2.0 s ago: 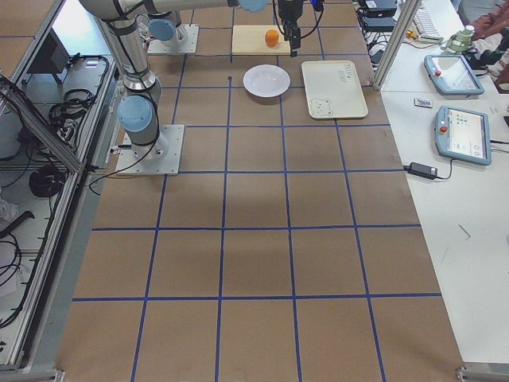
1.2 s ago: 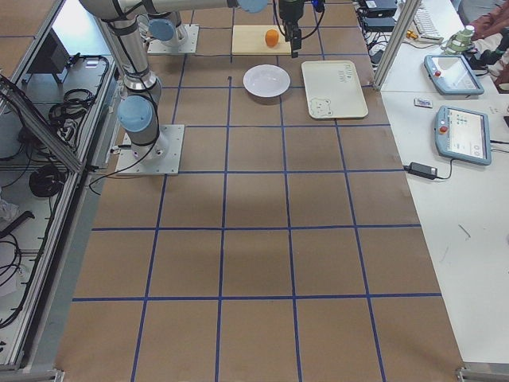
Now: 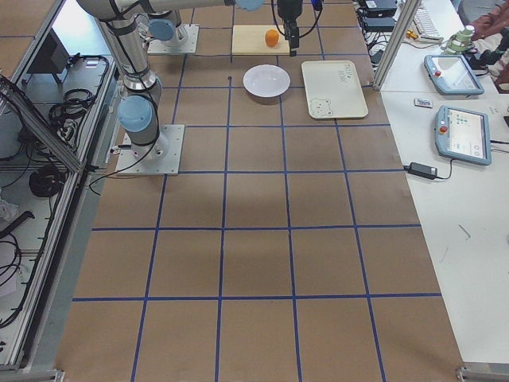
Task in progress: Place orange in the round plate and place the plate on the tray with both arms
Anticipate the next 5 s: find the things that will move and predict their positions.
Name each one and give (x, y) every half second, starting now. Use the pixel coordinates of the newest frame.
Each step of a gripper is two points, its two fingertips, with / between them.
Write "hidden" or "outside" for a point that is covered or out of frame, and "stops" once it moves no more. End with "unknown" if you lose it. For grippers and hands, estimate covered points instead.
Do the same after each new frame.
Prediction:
orange: (272, 37) (272, 37) (272, 37) (272, 37) (272, 37) (272, 37) (272, 37) (274, 37) (275, 37) (270, 54) (265, 73)
robot's left gripper: outside outside outside outside/(268, 5) (266, 15)/(269, 25) (268, 29)/(271, 39) (270, 32)/(273, 42) (272, 34)/(274, 41) (275, 34)/(277, 42) (268, 53)/(272, 61) (263, 71)/(268, 79)

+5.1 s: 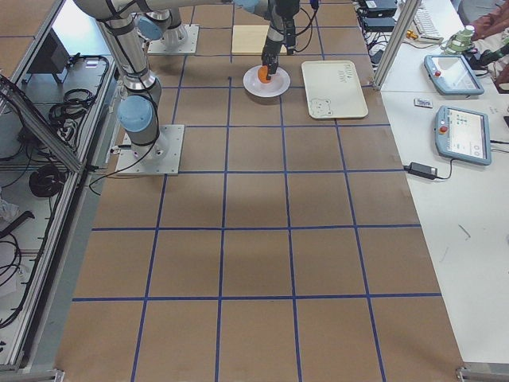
white round plate: (266, 81) (266, 81) (266, 81) (266, 81) (266, 81) (266, 81) (267, 80) (267, 79) (278, 75) (291, 71) (305, 67)
robot's left gripper: (263, 71)/(267, 79) (266, 56)/(271, 66) (270, 9)/(274, 20) outside/(277, 4) outside outside outside stops
robot's right gripper: (288, 38)/(291, 53) (290, 37)/(293, 53) (288, 58)/(290, 76) (283, 67)/(282, 86) (277, 78)/(277, 97) (274, 80)/(273, 99) (272, 82)/(268, 100) (268, 81)/(263, 97) (263, 88)/(261, 93) (272, 84)/(271, 86) (295, 77)/(294, 79)

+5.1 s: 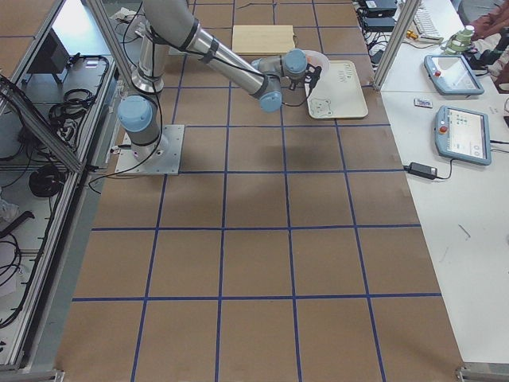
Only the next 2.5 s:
white round plate: (306, 66) (316, 72) (325, 78) stops
robot's right gripper: (298, 78)/(297, 79) (318, 89)/(317, 90) (323, 89)/(322, 92) (334, 84)/(328, 99) (342, 92)/(339, 111) (334, 76)/(336, 94)

